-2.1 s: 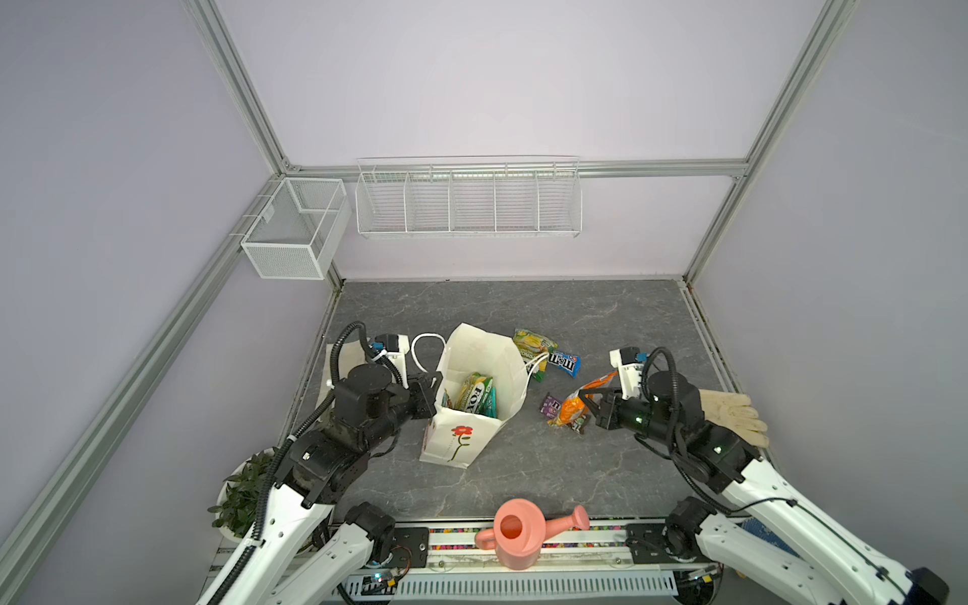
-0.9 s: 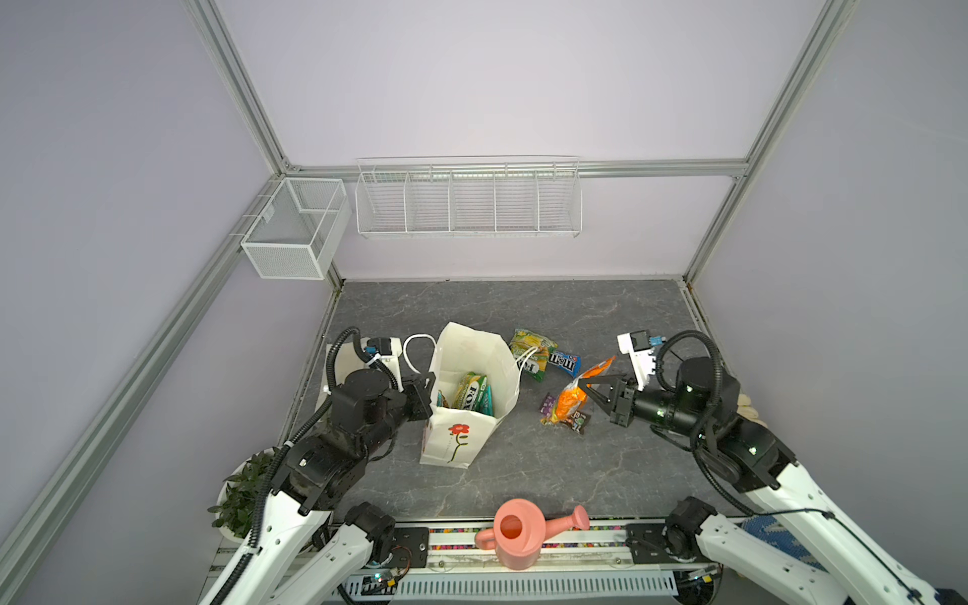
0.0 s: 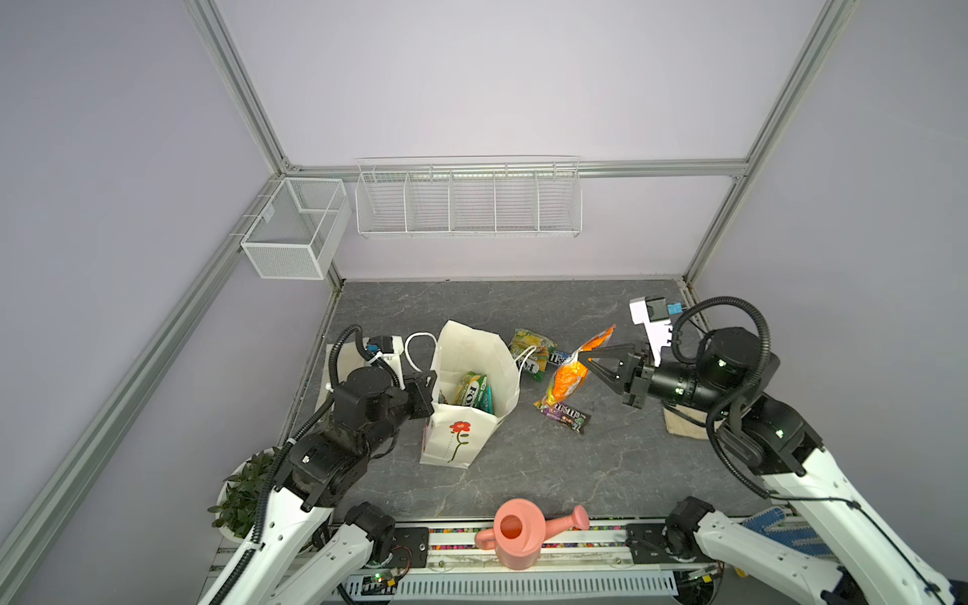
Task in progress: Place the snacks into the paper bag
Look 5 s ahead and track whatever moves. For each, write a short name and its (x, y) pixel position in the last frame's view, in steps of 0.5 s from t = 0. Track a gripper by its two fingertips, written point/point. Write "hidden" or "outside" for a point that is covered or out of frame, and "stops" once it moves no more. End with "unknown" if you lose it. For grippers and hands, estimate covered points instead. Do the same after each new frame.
orange snack packet: (572, 371) (557, 361) (541, 353) (526, 344) (505, 347) (483, 354) (467, 358) (460, 358) (455, 359) (457, 365) (459, 370)
right gripper: (578, 354)/(578, 358) (563, 345)/(563, 349) (545, 335)/(545, 339) (527, 324)/(527, 329) (505, 326)/(505, 330) (483, 331)/(483, 336) (465, 337)/(465, 342) (456, 337)/(456, 342) (451, 336)/(451, 341) (452, 341)/(452, 345) (456, 348)/(456, 352)

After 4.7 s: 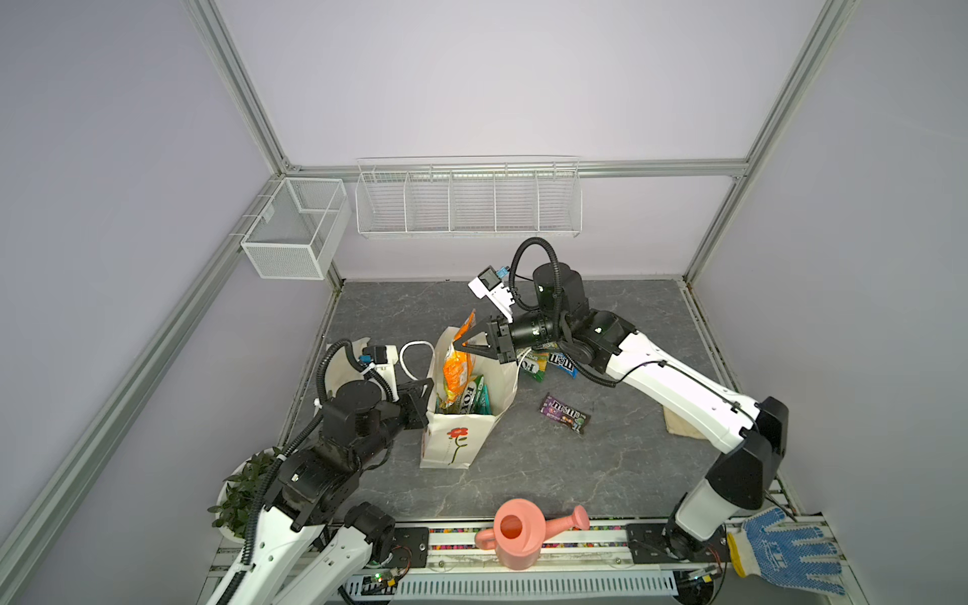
orange snack packet: (457, 368) (461, 372) (465, 374) (467, 376) (466, 377) (463, 376) (457, 398) (458, 397) stops
right gripper: (454, 343)/(454, 348) (458, 351)/(458, 355) (461, 354)/(461, 358) (462, 355)/(462, 360) (461, 358)/(461, 363) (459, 360)/(459, 365) (455, 361)/(457, 369) (472, 357)/(468, 371) (489, 352)/(479, 373) (513, 359)/(502, 374) (536, 374)/(526, 386)

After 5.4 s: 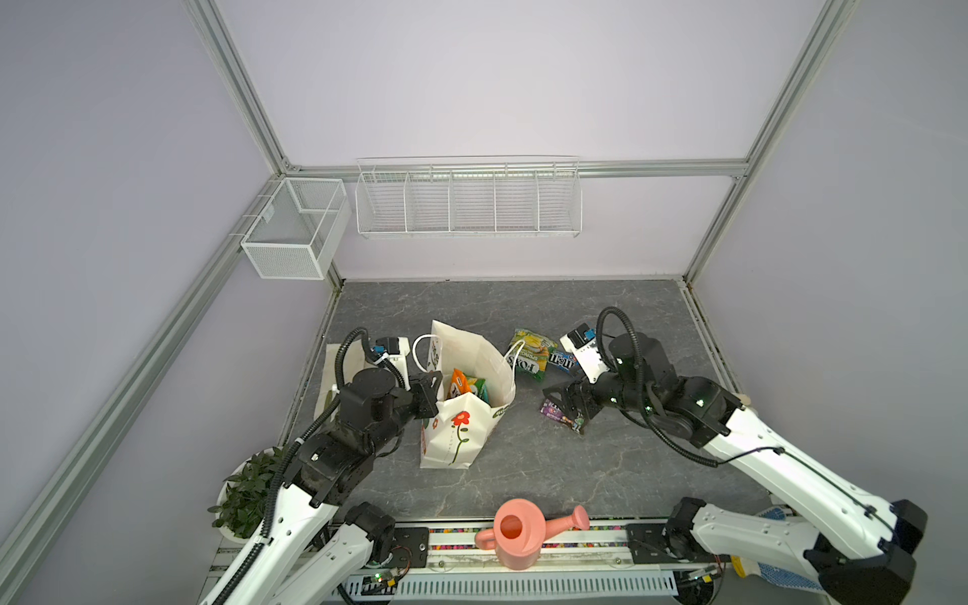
right gripper: (551, 384)/(541, 395) (564, 396)/(557, 405) (567, 404)/(560, 415) (566, 407)/(558, 419) (566, 409)/(557, 422) (566, 410)/(557, 423) (566, 410)/(557, 423) (566, 411)/(558, 424) (564, 411)/(559, 423) stops

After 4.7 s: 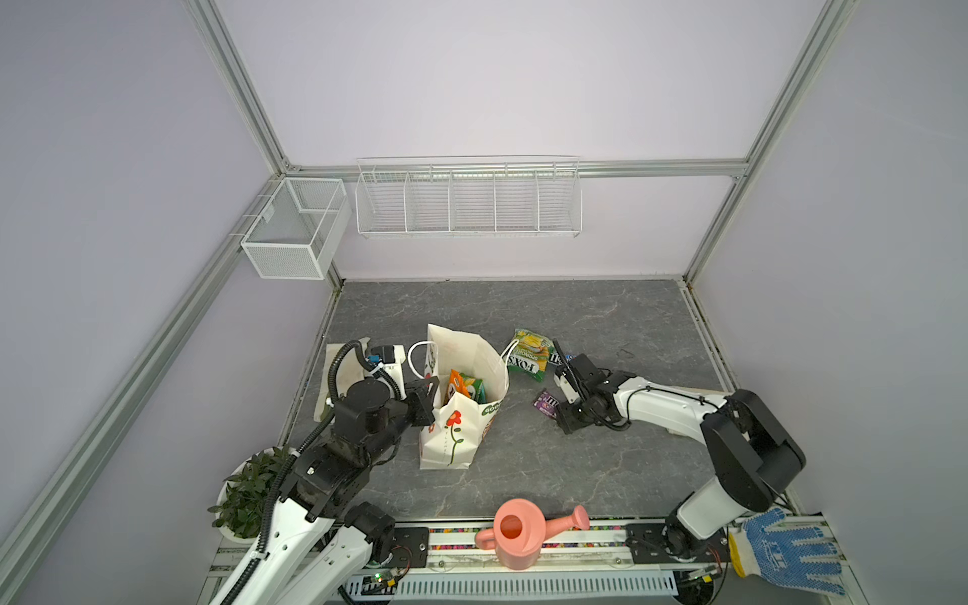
purple M&M's packet: (557, 410) (557, 411) (557, 409) (560, 402) (566, 395) (570, 386) (574, 377) (572, 371) (561, 370) (551, 368) (535, 368)
right gripper: (558, 413)/(555, 419) (558, 413)/(555, 418) (560, 410)/(557, 415) (564, 404)/(562, 409) (570, 398)/(569, 402) (574, 391)/(572, 396) (576, 385)/(575, 389) (574, 381)/(572, 385) (564, 380)/(562, 384) (554, 379)/(552, 383) (539, 379)/(538, 383)

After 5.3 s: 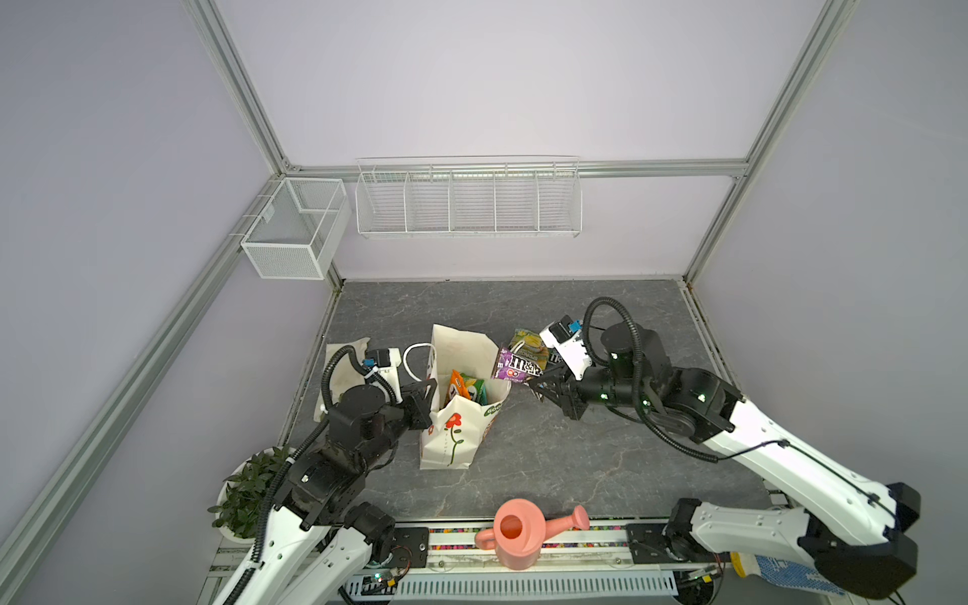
purple M&M's packet: (523, 369) (506, 372) (500, 366) (496, 366) (492, 367) (489, 368) (485, 370) (481, 373) (477, 375) (472, 386) (467, 404)
right gripper: (528, 380)/(526, 384) (514, 382)/(512, 387) (509, 377)/(507, 382) (505, 376)/(503, 380) (501, 375)/(500, 379) (498, 374)/(496, 378) (494, 375)/(493, 380) (491, 377)/(489, 382) (487, 380)/(485, 385) stops

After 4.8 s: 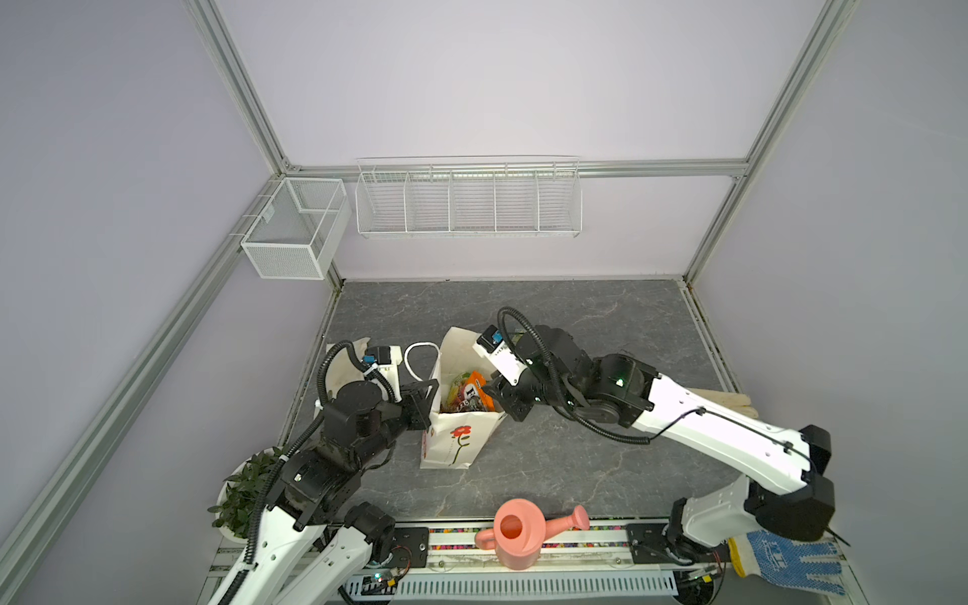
right gripper: (490, 378)/(481, 389) (498, 375)/(489, 387) (520, 368)/(510, 379) (552, 355)/(541, 366) (566, 349)/(557, 360) (571, 347)/(564, 358) (575, 345)/(570, 358) (573, 345)/(569, 360) (564, 343)/(560, 360) (557, 346)/(552, 361) (554, 348)/(551, 363)

